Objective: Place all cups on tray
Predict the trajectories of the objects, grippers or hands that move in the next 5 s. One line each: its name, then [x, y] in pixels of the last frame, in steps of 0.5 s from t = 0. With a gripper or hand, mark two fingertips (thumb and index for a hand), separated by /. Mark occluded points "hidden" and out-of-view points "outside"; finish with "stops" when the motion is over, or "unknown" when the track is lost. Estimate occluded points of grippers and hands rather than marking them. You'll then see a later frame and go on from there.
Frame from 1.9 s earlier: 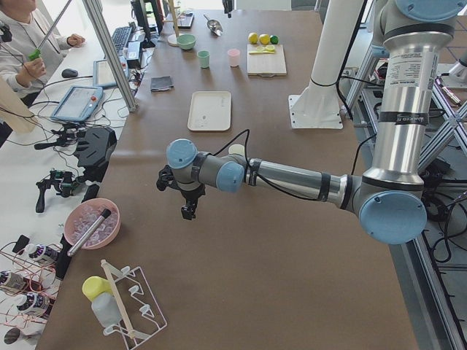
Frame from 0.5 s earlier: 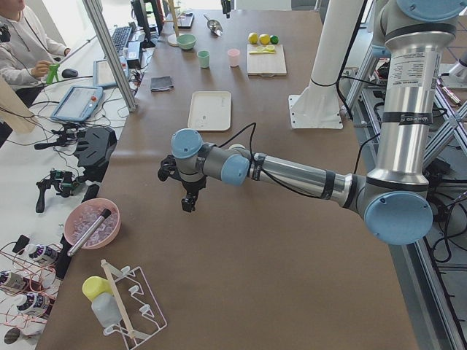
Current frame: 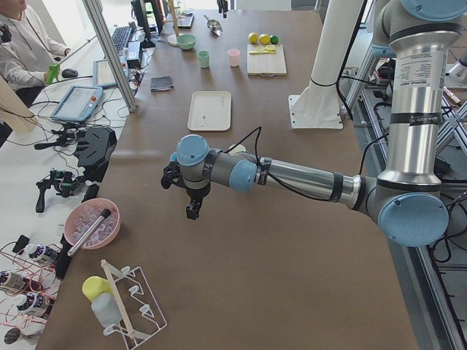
pink cup: [233, 58] [233, 58] [233, 58] [234, 58] [235, 58] [229, 59] [222, 67] [219, 76] [220, 83] hidden hidden
cream cup: [237, 155] [237, 155] [237, 155] [237, 155] [237, 155] [237, 155] [238, 154] [237, 149] [231, 138] [222, 128] [212, 118]
hand (as seen in image) on the left: [48, 72]/[50, 75] [36, 50]/[38, 51] [24, 28]/[26, 26] [15, 11]/[18, 8] [15, 10]/[18, 6] [16, 11]/[18, 6] [14, 12]/[16, 6] [12, 13]/[15, 6] [13, 14]/[16, 8] [15, 14]/[18, 8] [17, 14]/[21, 9]
robot's left gripper: [197, 215]/[206, 193] [200, 199]/[207, 178] [210, 178]/[216, 159] [212, 174]/[217, 155] [224, 168]/[227, 149] [234, 163]/[237, 149] [233, 159]/[235, 149] [233, 154]/[234, 152] [230, 139]/[230, 139] [218, 117]/[218, 116] [209, 116]/[209, 115]
robot's right gripper: [225, 20]/[220, 15] [224, 34]/[221, 29] [229, 50]/[226, 46] [233, 55]/[230, 51] [234, 56]/[233, 55] [229, 57]/[228, 57] [220, 60]/[220, 60] [218, 74]/[218, 74] [221, 83]/[221, 83] [220, 88]/[220, 87] [210, 71]/[211, 66]

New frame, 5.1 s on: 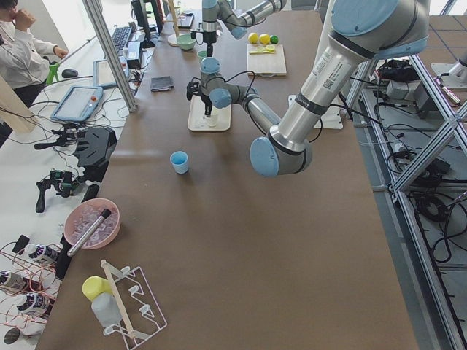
green cup: [204, 59] [204, 59] [203, 59] [201, 59] [199, 61] [199, 70] [200, 80] [201, 88] hidden hidden [202, 91]
blue cup: [180, 162] [180, 162] [180, 162] [180, 162] [180, 160] [181, 151] [182, 142] [183, 133] [189, 126] [194, 118] [196, 116]
hand (as seen in image) on the left: [18, 14]/[22, 9] [18, 14]/[22, 9] [17, 14]/[21, 9] [17, 13]/[20, 9] [17, 16]/[20, 12] [26, 38]/[29, 37] [34, 61]/[38, 63] [42, 80]/[45, 85] stops
robot's left gripper: [208, 118]/[209, 115] [199, 123]/[201, 111] [188, 128]/[190, 113] [171, 149]/[176, 134] [166, 171]/[173, 156] [174, 177]/[180, 163] [178, 168]/[180, 164] [182, 135]/[182, 135] [191, 117]/[191, 117] [195, 116]/[195, 116] [183, 135]/[186, 122]
robot's right gripper: [209, 66]/[209, 61] [203, 54]/[203, 49] [202, 56]/[203, 50] [204, 57]/[204, 56] [196, 58]/[196, 58] [196, 72]/[196, 72] [200, 82]/[200, 81] [202, 86]/[203, 85] [199, 82]/[201, 77] [198, 60]/[200, 54] [199, 43]/[200, 38]

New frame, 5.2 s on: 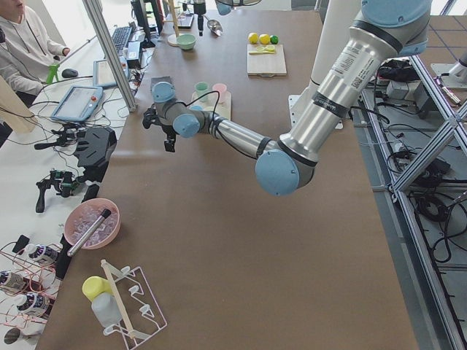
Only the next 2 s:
robot's left gripper: [175, 149]/[180, 133] [162, 189]/[172, 172] [166, 215]/[178, 195] [185, 229]/[196, 207] [193, 231]/[203, 209]
robot's right gripper: [201, 38]/[202, 33] [207, 32]/[207, 26] [212, 26]/[212, 21] [218, 21]/[218, 15] [220, 20]/[220, 14]

